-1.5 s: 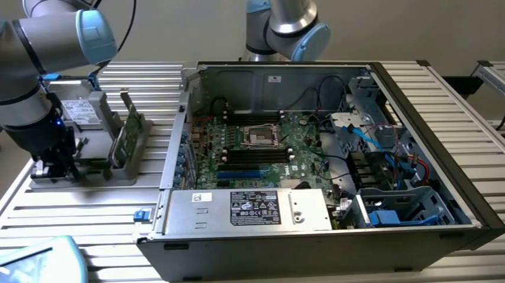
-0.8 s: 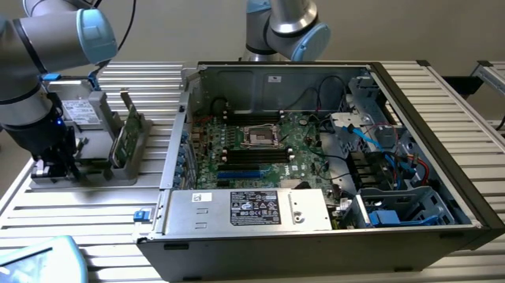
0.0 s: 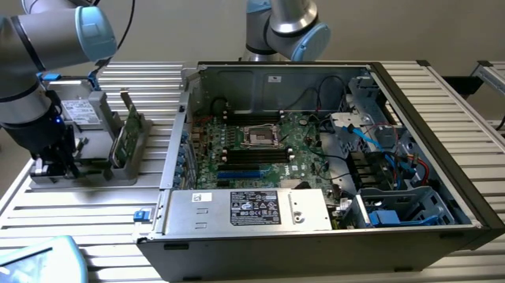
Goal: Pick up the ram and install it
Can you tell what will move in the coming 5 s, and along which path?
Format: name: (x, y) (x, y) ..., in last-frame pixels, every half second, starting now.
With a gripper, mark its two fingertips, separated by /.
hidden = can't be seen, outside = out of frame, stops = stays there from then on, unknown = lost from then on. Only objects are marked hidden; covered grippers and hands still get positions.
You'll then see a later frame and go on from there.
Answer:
green RAM stick: (71, 174) (70, 172) (69, 171) (68, 169) (66, 167) (65, 165) (64, 164) (63, 161) (64, 157) (65, 153) (66, 149)
gripper: (72, 175)/(72, 176) (72, 174)/(71, 176) (71, 173)/(70, 174) (70, 171)/(69, 173) (69, 170)/(69, 172) (69, 168)/(68, 170) (67, 166)/(66, 168) (65, 162)/(64, 164) (65, 158)/(64, 160) (66, 154)/(66, 156) (69, 150)/(68, 152)

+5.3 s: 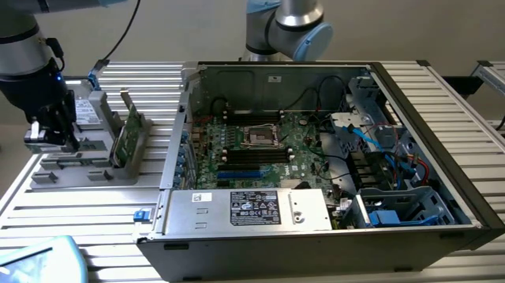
green RAM stick: (67, 147) (71, 143) (76, 139) (80, 135) (86, 133) (93, 130) (99, 126) (105, 121) (110, 117) (117, 112) (126, 107)
gripper: (72, 148)/(71, 150) (77, 144)/(76, 146) (81, 141)/(80, 143) (86, 137)/(85, 139) (93, 134)/(93, 136) (99, 131)/(98, 133) (104, 127)/(104, 129) (111, 123)/(110, 125) (118, 118)/(117, 120) (125, 113)/(124, 115) (133, 108)/(132, 110)

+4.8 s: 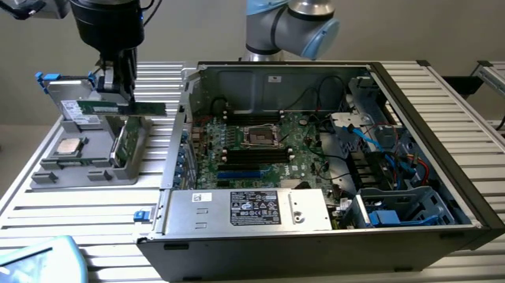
green RAM stick: (122, 108) (132, 104) (144, 100) (158, 97) (172, 94) (187, 92) (202, 90) (215, 89) (229, 88) (241, 89) (249, 91)
gripper: (129, 110)/(129, 112) (139, 106)/(139, 108) (151, 102)/(151, 104) (165, 99)/(165, 101) (180, 96)/(179, 98) (194, 94)/(194, 96) (208, 92)/(208, 94) (221, 91)/(221, 92) (234, 91)/(234, 93) (246, 91)/(246, 93) (255, 92)/(255, 94)

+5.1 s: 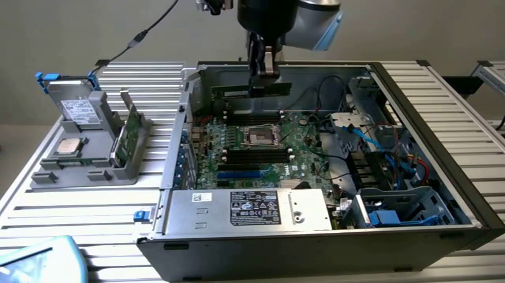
green RAM stick: (251, 91) (254, 94) (258, 96) (260, 98) (262, 101) (263, 102) (264, 104) stops
gripper: (255, 93)/(256, 94) (259, 95)/(259, 97) (261, 98)/(262, 99) (264, 100)/(264, 102) (265, 102)/(265, 104) (266, 104)/(266, 106) (268, 105)/(268, 107) stops

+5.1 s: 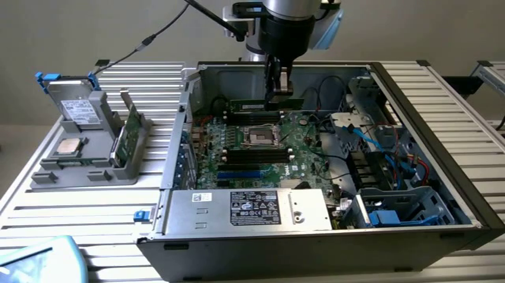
green RAM stick: (267, 105) (266, 107) (266, 111) (266, 113) (265, 117) (264, 119) (263, 121) (262, 124) (262, 128) (261, 132) (260, 135)
gripper: (270, 106)/(270, 108) (270, 108)/(270, 109) (269, 111)/(270, 113) (269, 114)/(269, 116) (268, 117)/(268, 118) (267, 119)/(267, 121) (265, 122)/(266, 124) (265, 125)/(265, 127) (265, 129)/(265, 130) (264, 132)/(264, 134) (264, 135)/(264, 137)

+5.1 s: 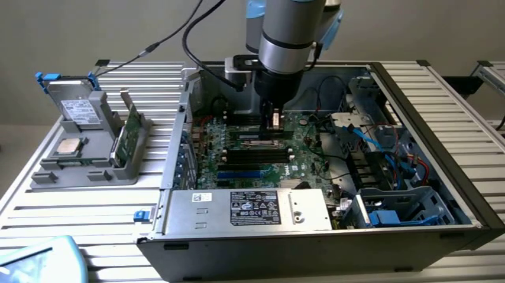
green RAM stick: (260, 136) (259, 139) (259, 141) (258, 144) (258, 146) (257, 147) (257, 149) stops
gripper: (264, 136)/(264, 137) (263, 138)/(263, 140) (262, 141)/(262, 143) (261, 144)/(261, 145) (261, 146)/(261, 148) (260, 149)/(260, 151) (259, 151)/(259, 153) stops

